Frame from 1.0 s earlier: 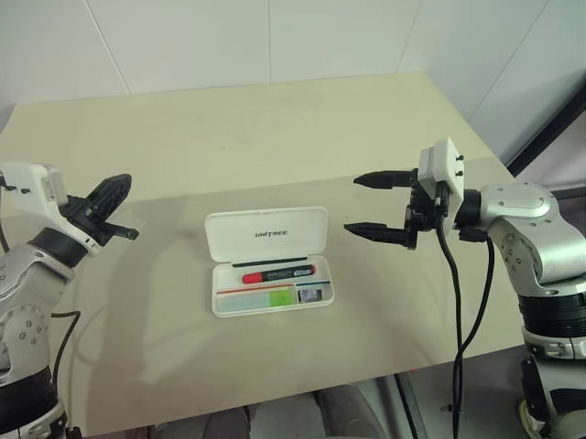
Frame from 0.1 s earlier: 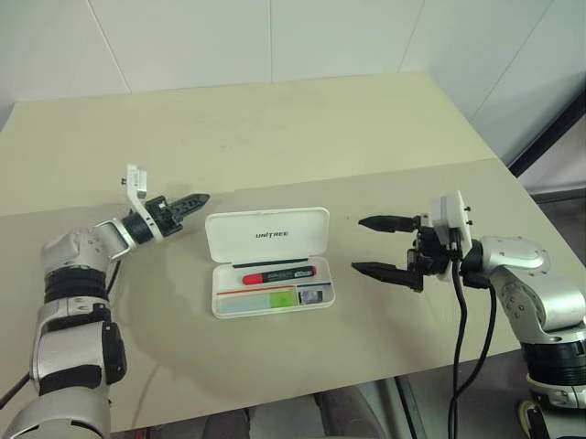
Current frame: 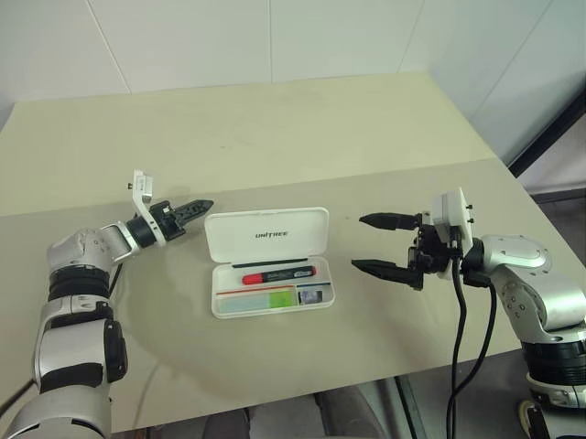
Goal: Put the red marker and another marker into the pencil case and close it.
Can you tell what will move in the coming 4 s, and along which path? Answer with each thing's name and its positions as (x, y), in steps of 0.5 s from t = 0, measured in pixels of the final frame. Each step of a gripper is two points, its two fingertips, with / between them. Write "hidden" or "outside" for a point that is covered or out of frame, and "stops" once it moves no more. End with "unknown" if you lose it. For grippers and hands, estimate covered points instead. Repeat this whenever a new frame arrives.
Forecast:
white pencil case: (269, 262) (271, 270) (273, 284) (274, 285) (275, 284) (276, 285) (278, 288) (282, 288) (286, 288)
left gripper: (213, 201)/(211, 205) (225, 222)/(222, 225) (233, 258)/(229, 259) (240, 297)/(235, 298) (242, 310)/(238, 312) (244, 292)/(240, 293) (248, 281)/(243, 283) (227, 257)/(223, 257) (198, 262)/(194, 252)
right gripper: (359, 219)/(351, 262) (361, 215)/(352, 258) (363, 214)/(354, 256) (367, 217)/(357, 259) (369, 219)/(359, 262) (369, 219)/(359, 261) (370, 220)/(360, 262) (368, 227)/(364, 271) (371, 231)/(373, 275)

